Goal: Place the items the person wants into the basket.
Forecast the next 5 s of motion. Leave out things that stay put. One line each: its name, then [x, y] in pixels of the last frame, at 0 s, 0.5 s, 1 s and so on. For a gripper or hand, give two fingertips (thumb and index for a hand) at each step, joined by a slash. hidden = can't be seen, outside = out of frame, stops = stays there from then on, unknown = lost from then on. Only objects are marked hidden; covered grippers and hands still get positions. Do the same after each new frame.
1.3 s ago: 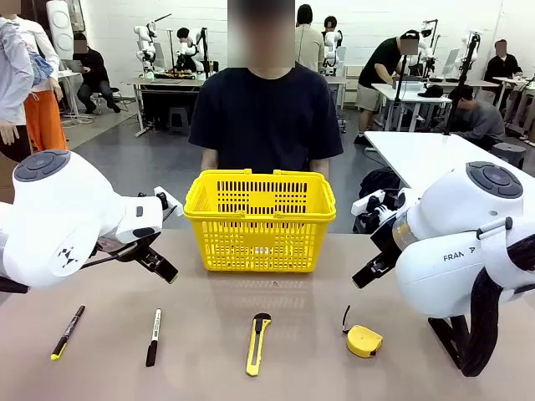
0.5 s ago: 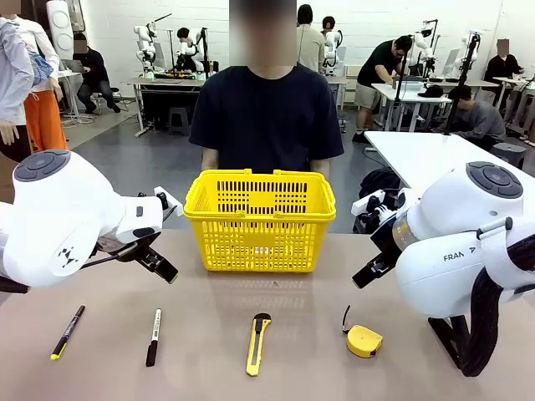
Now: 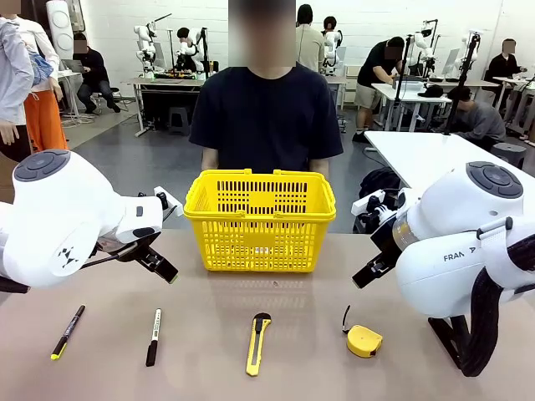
robot's left gripper: [172, 279]/[146, 260] [172, 279]/[146, 260] [178, 265]/[152, 248] [117, 205]/[90, 183] [102, 179]/[72, 152] [103, 181]/[74, 155] [60, 140]/[52, 124] outside outside outside outside
robot's right gripper: [385, 265]/[357, 283] [385, 265]/[357, 283] [394, 244]/[365, 264] [450, 190]/[415, 216] [467, 161]/[428, 189] [466, 160]/[427, 188] [500, 135]/[481, 139] outside outside outside outside

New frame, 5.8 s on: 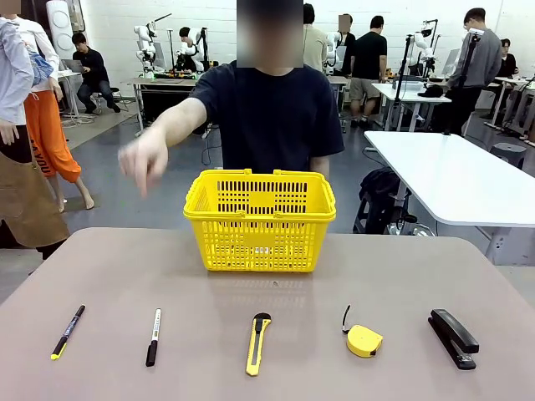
hand on the left: [155, 183]/[144, 196] [164, 206]/[155, 233] [160, 210]/[153, 237] [158, 210]/[152, 237] [156, 206]/[151, 233] [158, 202]/[152, 229] [161, 200]/[155, 227] [162, 199]/[156, 226] [163, 198]/[157, 225] [165, 197]/[159, 224] outside
robot's left gripper: outside outside outside [12, 166]/outside [74, 244]/[19, 243] [134, 259]/[83, 262] [136, 258]/[85, 262] [139, 271]/[89, 274] [174, 318]/[127, 321] [174, 328]/[128, 333] [177, 332]/[132, 338]

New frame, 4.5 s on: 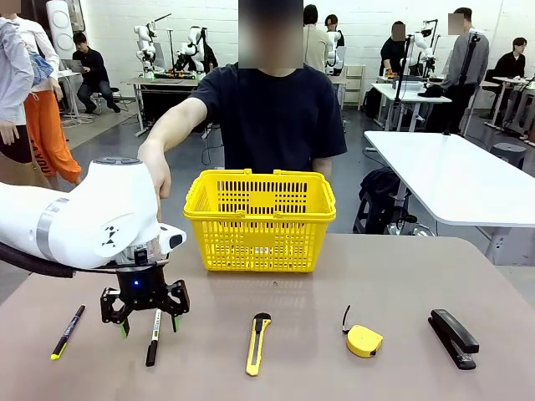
white marker with black cap: [155, 338] [155, 338] [155, 338] [152, 331] [144, 313] [137, 296] [131, 278] [126, 260] [148, 218] [202, 165] [225, 151]
robot's left gripper: [174, 328]/[128, 333] [177, 332]/[132, 338] [171, 341]/[138, 344] [165, 341]/[148, 343] [160, 341]/[154, 342] [150, 326]/[144, 325] [130, 262]/[123, 262] [131, 257]/[123, 256] [137, 236]/[131, 234] [200, 164]/[198, 160] [220, 156]/[220, 152]

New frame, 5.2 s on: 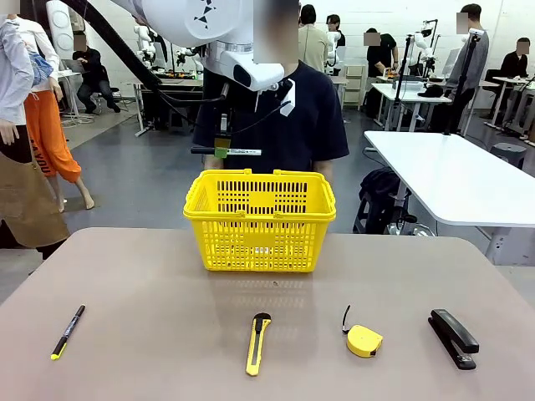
white marker with black cap: [226, 151] [238, 161] [246, 181] [248, 200] [250, 212] [255, 241] [257, 250] stops
robot's left gripper: [221, 155]/[221, 152] [228, 161]/[229, 157] [242, 178]/[243, 175] [244, 205]/[245, 203] [245, 214]/[246, 212] [247, 214]/[249, 210] [246, 220]/[250, 208] [245, 215]/[250, 200] [216, 171]/[215, 157] [117, 183]/[110, 169] [90, 226]/[82, 206]

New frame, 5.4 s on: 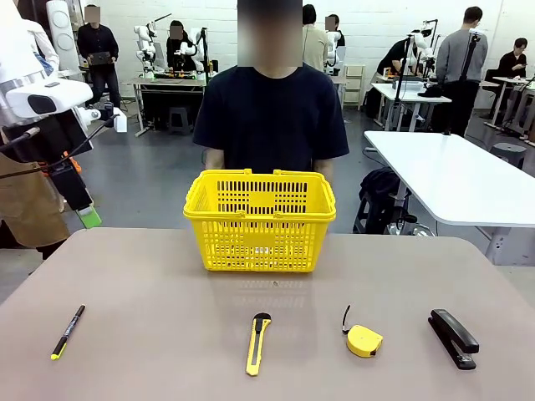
hand on the right: outside outside outside outside outside outside [294, 169]/[297, 178] [335, 125]/[342, 133] [361, 180]/[368, 203] [362, 197]/[369, 226] [359, 199]/[364, 229]
robot's left gripper: [93, 225]/[84, 206] [93, 225]/[84, 206] [42, 185]/[53, 168] outside outside outside stops

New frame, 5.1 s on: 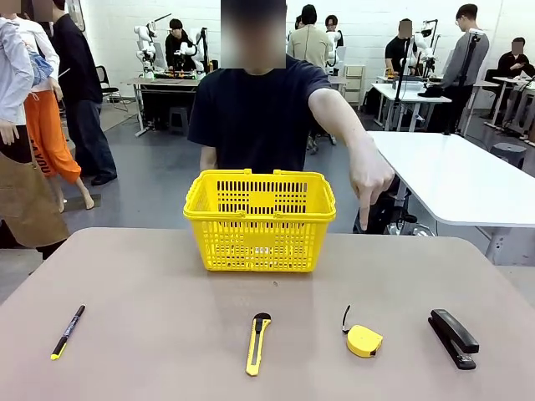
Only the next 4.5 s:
hand on the right: [358, 199]/[364, 230] [356, 196]/[363, 228] [354, 194]/[363, 226] [356, 192]/[365, 225] [359, 191]/[368, 223] [361, 188]/[371, 221] [361, 187]/[371, 219] [361, 186]/[371, 219] [362, 185]/[372, 215] [344, 148]/[354, 163]
robot's right gripper: outside outside [480, 259]/[450, 281] [452, 256]/[422, 274] [453, 256]/[423, 275] [396, 283]/[375, 312] [373, 299]/[354, 329] [369, 315]/[351, 346] [370, 326]/[352, 357] [377, 336]/[360, 366]

